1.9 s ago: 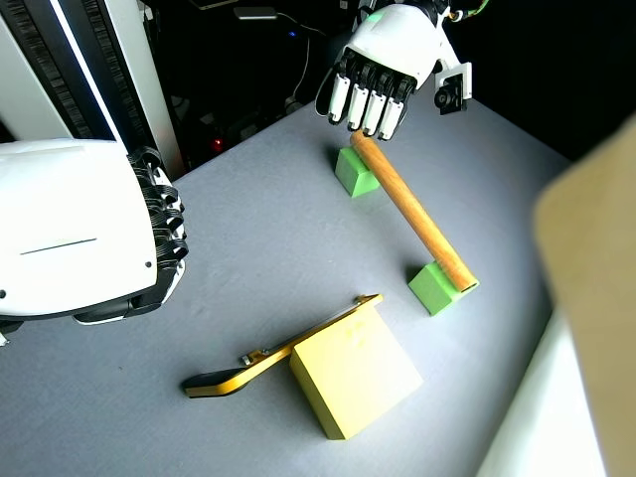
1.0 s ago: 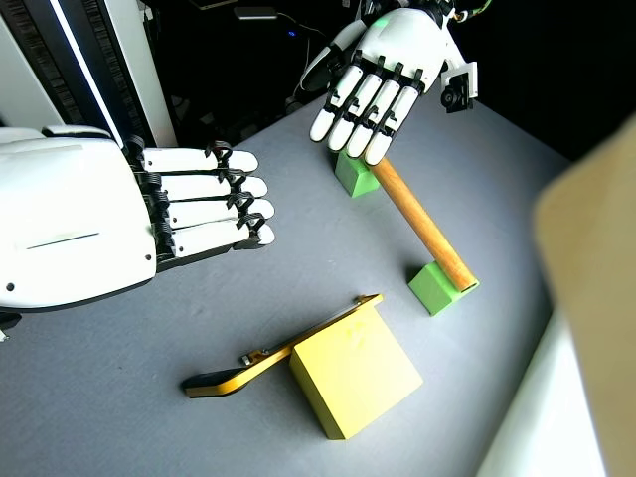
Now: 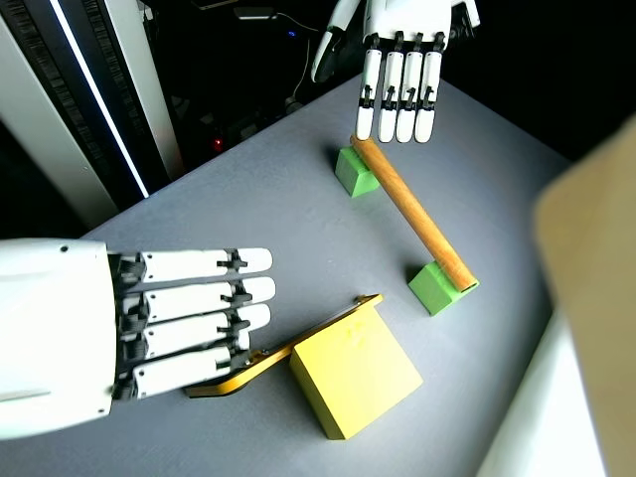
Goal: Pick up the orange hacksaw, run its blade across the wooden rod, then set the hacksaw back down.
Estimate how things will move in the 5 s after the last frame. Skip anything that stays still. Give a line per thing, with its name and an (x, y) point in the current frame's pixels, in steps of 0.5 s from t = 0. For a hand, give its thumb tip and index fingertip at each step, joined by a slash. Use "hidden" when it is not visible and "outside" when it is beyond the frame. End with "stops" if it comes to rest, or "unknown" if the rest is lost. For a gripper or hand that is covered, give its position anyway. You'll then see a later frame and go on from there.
left robot hand: (124, 283)/(271, 259) (129, 291)/(264, 310) (133, 298)/(256, 361) (136, 308)/(248, 404) (131, 330)/(236, 416) (131, 347)/(230, 425) (151, 353)/(238, 411) (184, 351)/(266, 409) (223, 345)/(302, 407) (239, 341)/(317, 402) (245, 334)/(322, 400)
right robot hand: (315, 81)/(362, 140) (307, 83)/(352, 143) (299, 84)/(343, 147) (295, 88)/(338, 151) (310, 100)/(353, 160) (319, 109)/(363, 167) stops

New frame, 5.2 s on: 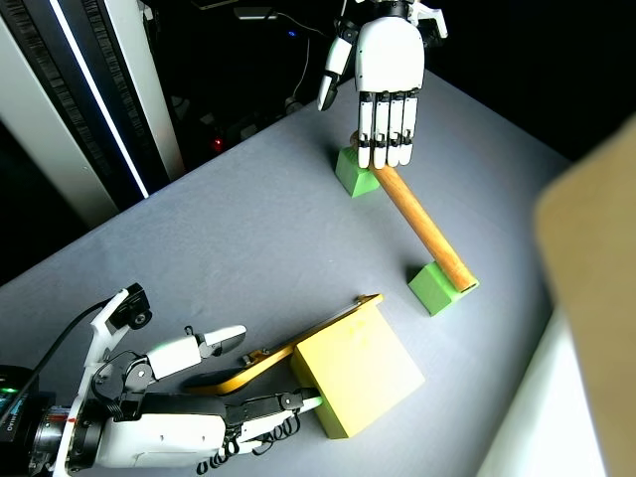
orange hacksaw: (278, 350) (279, 349) (279, 349) (265, 309) (261, 301) (279, 294) (313, 289) (345, 278) (371, 250) (392, 233) (394, 227)
left robot hand: (245, 330)/(322, 399) (248, 339)/(321, 398) (251, 349)/(320, 397) (250, 316)/(270, 314) (245, 306)/(264, 300) (257, 299)/(274, 292) (280, 294)/(297, 290) (306, 285)/(324, 281) (342, 252)/(361, 251) (363, 235)/(381, 234) (366, 228)/(383, 229)

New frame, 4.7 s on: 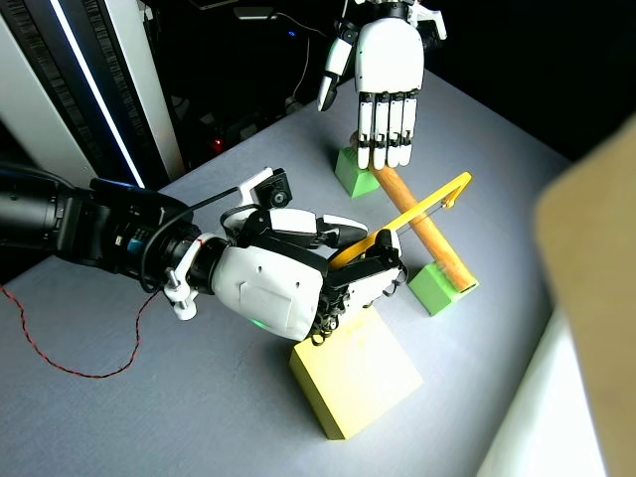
orange hacksaw: (396, 229) (392, 225) (397, 217) (419, 196) (428, 185) (404, 197) (380, 209) (353, 224) (320, 244) (287, 263) (299, 276)
left robot hand: (368, 231)/(385, 231) (365, 227)/(382, 228) (368, 220)/(385, 221) (388, 202)/(404, 201) (396, 189)/(412, 188) (373, 200)/(388, 200) (349, 211)/(363, 212) (322, 225)/(334, 226) (288, 243)/(298, 244) (255, 261)/(263, 262) (249, 257)/(278, 278)

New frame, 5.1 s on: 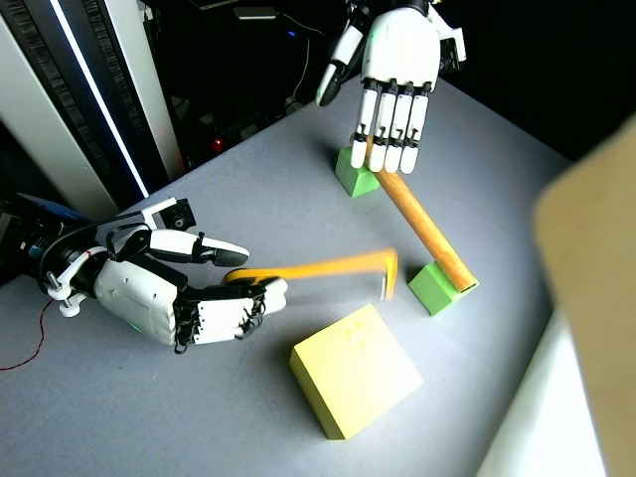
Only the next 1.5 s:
left robot hand: (248, 255)/(285, 283) (231, 197)/(284, 317) (202, 186)/(226, 245) (173, 176)/(169, 173)
right robot hand: (319, 105)/(356, 168) (295, 76)/(318, 133) (299, 81)/(319, 118) (303, 86)/(320, 102)

